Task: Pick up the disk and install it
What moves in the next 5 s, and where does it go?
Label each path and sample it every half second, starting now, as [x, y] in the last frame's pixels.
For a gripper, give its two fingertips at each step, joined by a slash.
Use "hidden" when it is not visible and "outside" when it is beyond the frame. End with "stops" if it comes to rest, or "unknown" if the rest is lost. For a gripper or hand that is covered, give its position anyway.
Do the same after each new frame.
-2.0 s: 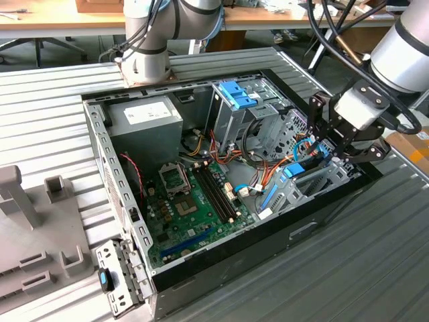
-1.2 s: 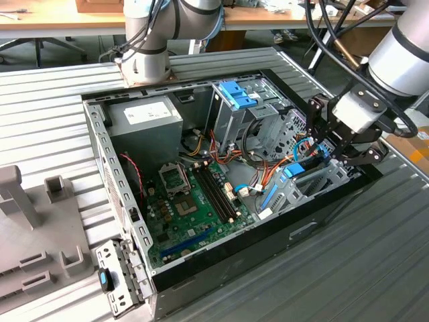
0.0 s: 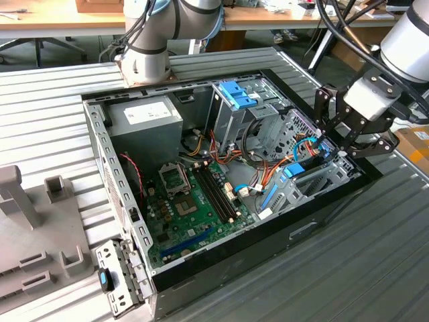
gripper: [318, 144]/[330, 155] [320, 142]/[332, 153] [320, 142]/[332, 152] [321, 141]/[333, 152] [322, 141]/[334, 151] [326, 142]/[338, 153] [327, 141]/[339, 152] [327, 139]/[339, 150] [327, 135]/[339, 146] [327, 135]/[338, 146] [329, 139]/[341, 151]

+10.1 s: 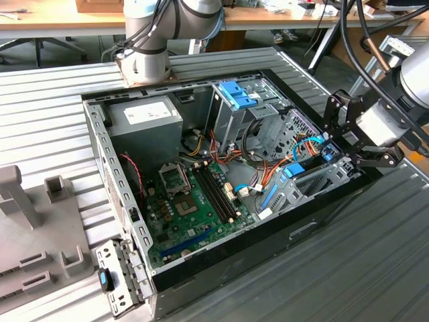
gripper: [325, 145]/[335, 157] [326, 145]/[336, 157] [325, 145]/[336, 157] [329, 150]/[332, 152] [329, 150]/[331, 152] [323, 152]/[325, 155] [322, 154]/[324, 157] [317, 157]/[319, 160] [314, 158]/[316, 160] stops

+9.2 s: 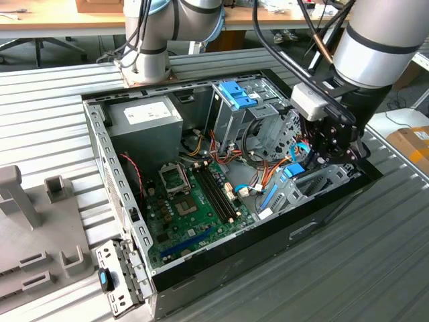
gripper: [312, 160]/[314, 163] [311, 160]/[313, 162] [307, 156]/[309, 158] [308, 156]/[309, 159] [308, 158]/[310, 160] [309, 159]/[311, 161] [308, 159]/[310, 162] [307, 160]/[309, 162] [303, 160]/[305, 162] [302, 158]/[303, 160] [300, 157]/[302, 159]

